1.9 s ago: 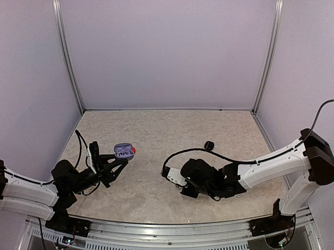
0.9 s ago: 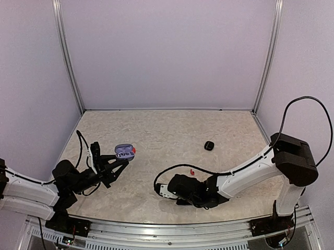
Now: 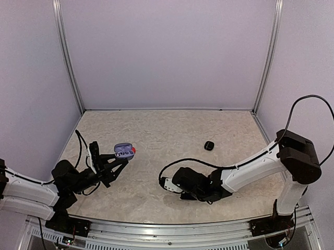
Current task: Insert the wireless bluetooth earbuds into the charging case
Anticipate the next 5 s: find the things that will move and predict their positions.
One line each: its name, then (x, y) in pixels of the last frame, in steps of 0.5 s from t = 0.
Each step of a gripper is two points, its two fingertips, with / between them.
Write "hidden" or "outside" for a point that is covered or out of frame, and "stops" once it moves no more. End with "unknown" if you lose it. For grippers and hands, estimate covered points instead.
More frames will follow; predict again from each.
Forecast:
purple charging case: (124, 151) (124, 152) (132, 158) (139, 164) (142, 166) (144, 170) (144, 171) (144, 171) (143, 170) (144, 172) (145, 173)
purple earbud: hidden hidden (158, 151) (149, 162) (147, 170) (148, 172) (148, 174) (147, 174) (147, 175) (148, 175) (150, 177)
robot's left gripper: (124, 155)/(126, 160) (124, 156)/(126, 160) (132, 162)/(133, 168) (139, 167)/(140, 174) (141, 170)/(142, 176) (143, 172)/(143, 179) (144, 174)/(144, 181) (144, 174)/(144, 181) (143, 173)/(143, 180) (143, 174)/(143, 181) (144, 176)/(144, 183)
robot's right gripper: (182, 182)/(182, 181) (179, 176)/(179, 176) (163, 152)/(163, 152) (154, 164)/(154, 164) (152, 170)/(152, 170) (152, 173)/(152, 173) (153, 173)/(153, 173) (151, 174)/(151, 173) (151, 175)/(151, 175) (153, 175)/(153, 174) (155, 174)/(155, 174)

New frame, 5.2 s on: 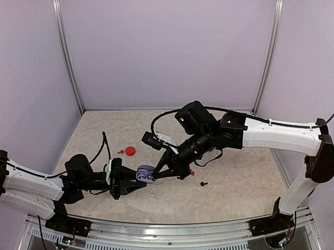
purple charging case: (146, 174) (147, 174) (148, 175) (148, 176) (148, 177) (148, 177) (149, 176) (148, 176) (147, 175) (144, 169) (143, 168)
purple earbud: (150, 178) (150, 178) (151, 178) (152, 180) (151, 180) (151, 180) (152, 180) (151, 179) (149, 178) (147, 172) (147, 171)
robot's right gripper: (154, 176)/(154, 175) (154, 177)/(154, 177) (155, 176)/(155, 175) (156, 178)/(156, 178) (156, 179)/(156, 179) (156, 178)/(156, 178) (155, 178)/(155, 178) (153, 176)/(153, 176) (151, 176)/(151, 176) (150, 173)/(150, 169) (150, 163)/(151, 158)

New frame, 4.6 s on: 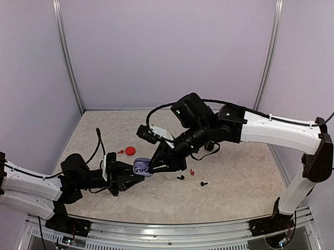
robot's left gripper: (143, 170)/(143, 177) (143, 171)/(143, 178) (143, 170)/(143, 178) (143, 170)/(143, 178) (142, 172)/(142, 178) (139, 169)/(140, 176) (139, 168)/(139, 175) (139, 166)/(140, 173) (139, 163)/(140, 169) stops
robot's right gripper: (150, 170)/(151, 165) (149, 165)/(150, 160) (150, 169)/(151, 164) (151, 170)/(151, 169) (150, 173)/(150, 172) (148, 172)/(148, 165) (148, 162)/(150, 143) (146, 172)/(146, 156) (147, 175)/(146, 161) (150, 168)/(150, 154) (147, 172)/(146, 162)

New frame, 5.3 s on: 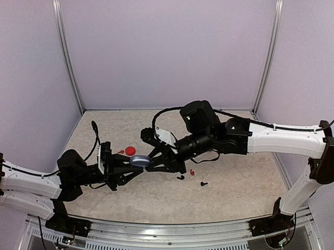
purple charging case: (140, 161) (160, 146) (172, 137) (170, 139) (168, 143) (170, 149) stops
red charging case: (130, 151) (130, 151) (130, 151) (130, 151) (130, 151) (130, 151) (130, 151) hidden hidden (158, 144) (162, 144)
robot's left gripper: (141, 162)/(142, 169) (124, 136)/(134, 152) (110, 130)/(126, 130) (112, 137)/(130, 137) (116, 137)/(133, 136) (126, 146)/(139, 145) (125, 149)/(138, 147) (127, 151)/(136, 150) (148, 141)/(157, 142) (156, 141)/(166, 149) (158, 139)/(168, 147)
robot's right gripper: (147, 168)/(147, 161) (166, 137)/(168, 134) (174, 143)/(177, 142) (172, 142)/(176, 141) (177, 126)/(190, 120) (189, 108)/(205, 102) (193, 113)/(208, 110) (191, 115)/(205, 112) (185, 130)/(192, 128) (175, 129)/(180, 127) (164, 140)/(169, 136)

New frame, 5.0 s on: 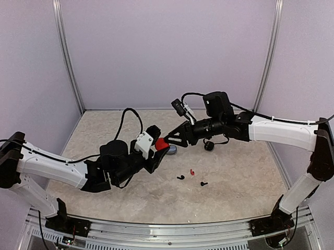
red charging case: (162, 144) (163, 145) (164, 145) (167, 149) (168, 152) (165, 157) (165, 156) (164, 154) (163, 153) (159, 148) (156, 143)
robot's left gripper: (158, 139)/(168, 147) (157, 139)/(168, 149) (149, 138)/(165, 153) (145, 138)/(152, 149) (156, 149)/(160, 159) (162, 154)/(165, 164) (164, 155)/(165, 163) (163, 157)/(164, 161) (162, 157)/(162, 162) (158, 152)/(159, 157) (155, 145)/(156, 150)
robot's right gripper: (164, 140)/(169, 136) (162, 144)/(164, 142) (164, 144)/(166, 142) (169, 148)/(169, 145) (169, 153)/(169, 149) (167, 156)/(167, 153) (166, 155)/(166, 152) (166, 154)/(165, 149) (168, 144)/(168, 138) (175, 149)/(173, 141) (167, 150)/(164, 143)

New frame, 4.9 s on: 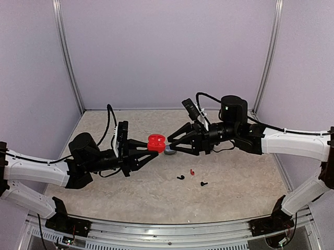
robot's right gripper: (170, 147)/(168, 141) (164, 150)/(162, 145) (162, 147)/(161, 144) (162, 151)/(161, 148) (163, 151)/(162, 148) (164, 151)/(163, 148) (164, 149)/(162, 143) (162, 150)/(160, 145) stops

